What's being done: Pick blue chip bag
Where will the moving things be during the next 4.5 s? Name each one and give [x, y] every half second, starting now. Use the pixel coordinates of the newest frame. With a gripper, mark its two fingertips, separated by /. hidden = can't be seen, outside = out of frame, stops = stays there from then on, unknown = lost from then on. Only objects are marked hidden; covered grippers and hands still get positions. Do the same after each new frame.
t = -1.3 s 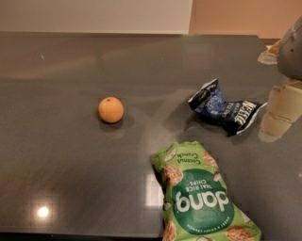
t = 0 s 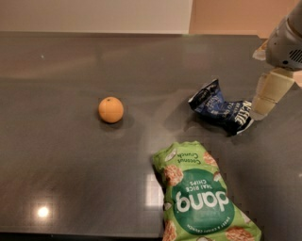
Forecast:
blue chip bag: [224, 110] [224, 110] [224, 110] [224, 110] [224, 110] [224, 110] [222, 108] [216, 105] [209, 99] [203, 92]
robot gripper: [257, 117]/[255, 56] [254, 119]/[256, 63] [252, 123]/[256, 71] [248, 127]/[253, 78] [244, 131]/[250, 83] [239, 131]/[243, 89] [236, 129]/[239, 96] [232, 124]/[235, 100] [228, 114]/[230, 94] [223, 105]/[225, 86]

